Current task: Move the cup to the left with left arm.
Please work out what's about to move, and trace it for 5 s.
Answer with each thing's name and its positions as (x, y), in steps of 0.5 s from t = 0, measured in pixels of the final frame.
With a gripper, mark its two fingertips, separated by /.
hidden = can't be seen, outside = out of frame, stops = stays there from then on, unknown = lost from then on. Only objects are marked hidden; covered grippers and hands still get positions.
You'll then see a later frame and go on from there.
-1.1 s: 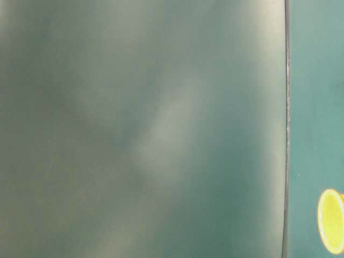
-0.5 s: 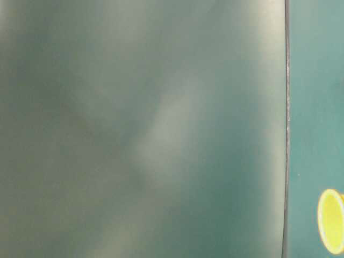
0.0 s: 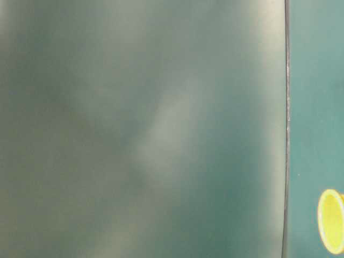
yellow cup: (334, 221) (334, 221) (334, 221) (334, 221) (335, 220) (334, 224) (333, 238) (331, 253) hidden hidden hidden
black robot gripper: outside outside outside outside (338, 222)/(343, 249) (339, 210)/(343, 240) outside outside outside outside outside

